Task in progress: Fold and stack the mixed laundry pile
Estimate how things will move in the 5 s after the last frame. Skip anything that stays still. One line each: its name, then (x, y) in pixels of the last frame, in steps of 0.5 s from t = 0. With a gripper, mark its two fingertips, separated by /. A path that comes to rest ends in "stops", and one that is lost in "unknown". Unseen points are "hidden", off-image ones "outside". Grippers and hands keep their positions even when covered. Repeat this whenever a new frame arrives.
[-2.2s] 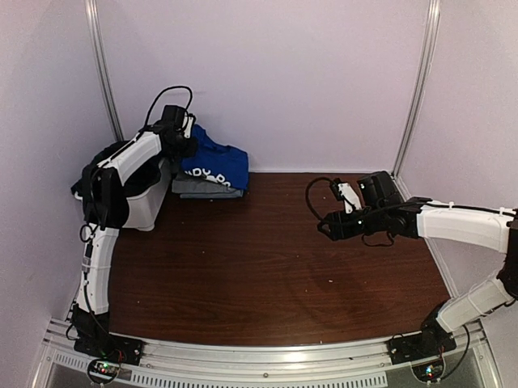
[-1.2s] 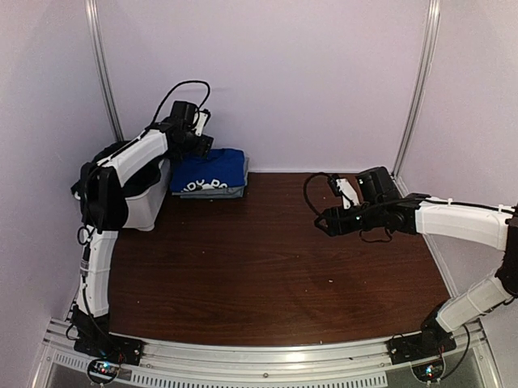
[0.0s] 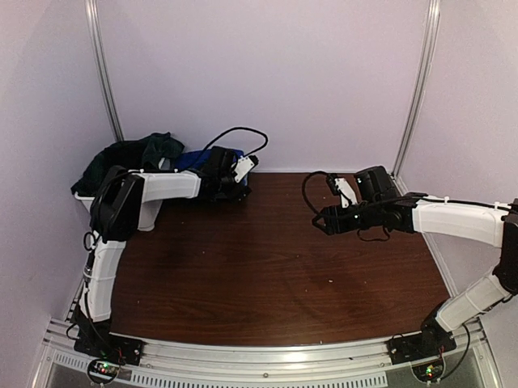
green plaid pleated skirt: (138, 161) (138, 161) (138, 161) (138, 161) (138, 161) (138, 161) (138, 161) (135, 148) (142, 119) (228, 116) (281, 158)
black garment: (117, 176) (117, 176) (117, 176) (117, 176) (117, 176) (117, 176) (117, 176) (116, 173) (113, 165) (116, 178) (121, 191)
left gripper: (240, 200)/(251, 192) (237, 192)/(243, 188) (228, 185)/(234, 181) (226, 184)/(233, 179) (230, 181)/(240, 172) (178, 122)/(186, 114) (150, 147)/(158, 145) (143, 126)/(149, 125) (144, 78)/(147, 76) (205, 44)/(207, 42) (259, 69)/(261, 67)
right gripper: (324, 232)/(312, 221) (324, 233)/(312, 222) (324, 233)/(312, 222) (324, 233)/(312, 222) (327, 228)/(315, 217) (344, 208)/(332, 196) (354, 207)/(340, 195) (352, 209)/(338, 196) (353, 208)/(338, 195) (356, 207)/(342, 193) (362, 206)/(348, 192)

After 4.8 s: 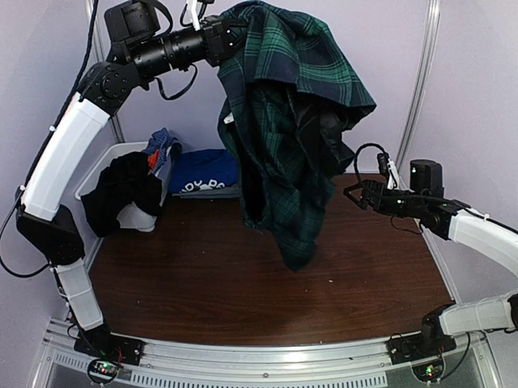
green plaid pleated skirt: (288, 123) (271, 212) (290, 257) (291, 260) (292, 260) (292, 259) (292, 258) stops
left gripper: (246, 31)/(248, 28) (279, 129)/(282, 127) (224, 197)/(236, 190) (203, 247)/(213, 238) (203, 260)/(209, 252) (201, 260)/(203, 257) (199, 249)/(202, 246) (206, 222)/(208, 219) (213, 217)/(215, 215) stops
right gripper: (359, 206)/(344, 192) (368, 206)/(354, 192) (369, 216)/(354, 202) (332, 263)/(323, 251) (310, 294)/(303, 283) (321, 274)/(318, 270) (331, 259)/(325, 252) (325, 257)/(316, 247) (325, 268)/(316, 259) (324, 271)/(316, 262) (327, 274)/(321, 268)

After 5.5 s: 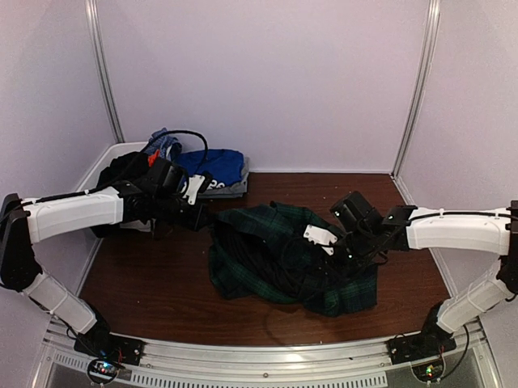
green plaid pleated skirt: (295, 257) (295, 256) (294, 244) (298, 187) (290, 201) (283, 241) (285, 264) (283, 282) (274, 294) (268, 303) (267, 303)
left gripper: (218, 218)/(219, 216) (216, 204)/(218, 202) (210, 181)/(211, 178) (180, 114)/(181, 110) (179, 102)/(180, 99) (203, 138)/(205, 135) (231, 177)/(233, 174) (243, 210)/(245, 207) (223, 234)/(228, 229) (211, 237)/(218, 231) (226, 225)/(241, 220)
right gripper: (329, 276)/(326, 273) (333, 241)/(330, 238) (342, 198)/(341, 194) (382, 121)/(381, 118) (393, 105)/(392, 101) (369, 142)/(368, 139) (334, 188)/(332, 186) (308, 224)/(305, 221) (299, 239)/(296, 236) (297, 248)/(292, 244) (304, 244)/(295, 240)

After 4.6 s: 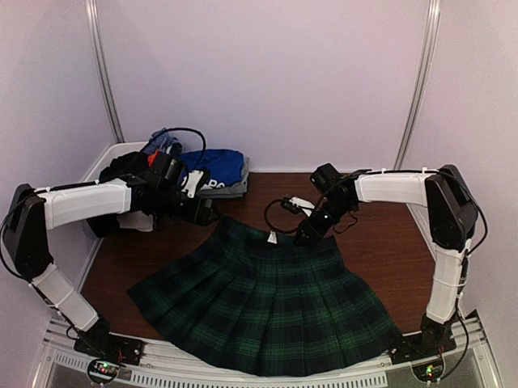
green plaid pleated skirt: (267, 303) (267, 303) (267, 303) (268, 296) (268, 286) (269, 278) (274, 277) (276, 276) (277, 276) (275, 278) (269, 277)
left gripper: (213, 222)/(222, 216) (231, 226)/(248, 221) (234, 237)/(244, 235) (232, 233)/(239, 232) (231, 225)/(235, 223) (228, 217)/(232, 215) (224, 212)/(227, 209) (222, 208)/(228, 204) (217, 215)/(227, 209) (208, 231)/(215, 226) (209, 225)/(215, 221)
right gripper: (301, 246)/(294, 241) (305, 243)/(296, 240) (305, 246)/(299, 245) (306, 241)/(302, 239) (307, 232)/(304, 230) (309, 225)/(306, 223) (315, 229)/(312, 226) (318, 230)/(315, 228) (320, 231)/(317, 229) (319, 236)/(316, 233) (321, 240)/(315, 237)

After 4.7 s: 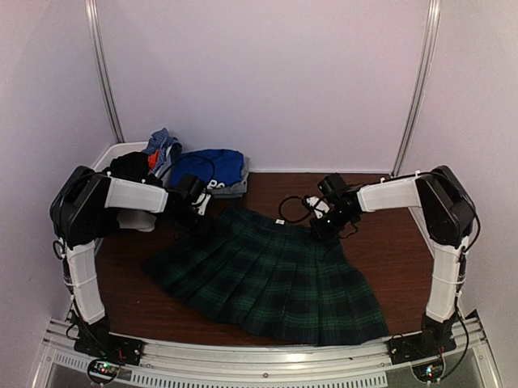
green plaid pleated skirt: (273, 280) (266, 275) (262, 273) (263, 273) (268, 275) (267, 270) (267, 268) (267, 268) (268, 266) (280, 272) (289, 280)
left gripper: (206, 234)/(210, 232) (211, 216)/(219, 211) (219, 224)/(230, 218) (229, 253)/(240, 247) (232, 257)/(239, 253) (222, 212)/(232, 206) (215, 211)/(226, 204) (213, 218)/(220, 213) (231, 206)/(235, 203) (281, 227)/(284, 224) (287, 235)/(297, 234)
right gripper: (316, 238)/(313, 236) (325, 242)/(317, 238) (332, 247)/(323, 243) (338, 253)/(332, 250) (345, 253)/(342, 251) (340, 241)/(338, 238) (346, 249)/(340, 242) (346, 264)/(339, 255) (342, 271)/(337, 265) (340, 269)/(337, 265) (341, 265)/(338, 262)

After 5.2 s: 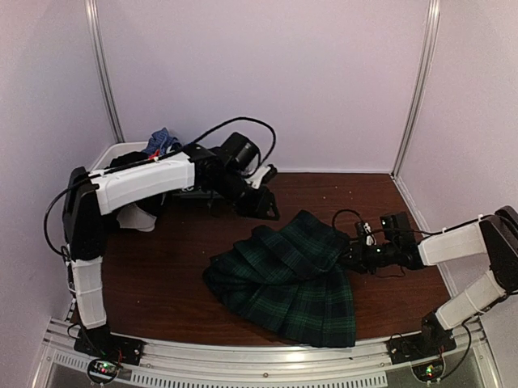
green plaid pleated skirt: (289, 281) (269, 286) (238, 258) (238, 258) (239, 258) (239, 258) (239, 258) (239, 257) (240, 254) (241, 258) (247, 259)
left gripper: (265, 218)/(279, 217) (229, 254)/(235, 251) (256, 208)/(260, 205) (253, 206)/(261, 202) (255, 210)/(265, 204) (257, 214)/(267, 208) (264, 219)/(272, 214) (269, 218)/(273, 215) (246, 197)/(249, 194) (226, 272)/(229, 253) (211, 290)/(214, 269)
right gripper: (342, 264)/(339, 260) (323, 285)/(320, 282) (288, 280)/(285, 277) (311, 272)/(307, 265) (316, 273)/(311, 260) (308, 274)/(304, 261) (306, 272)/(302, 263) (306, 265)/(305, 261) (315, 241)/(313, 237) (323, 231)/(321, 228) (329, 259)/(327, 255)

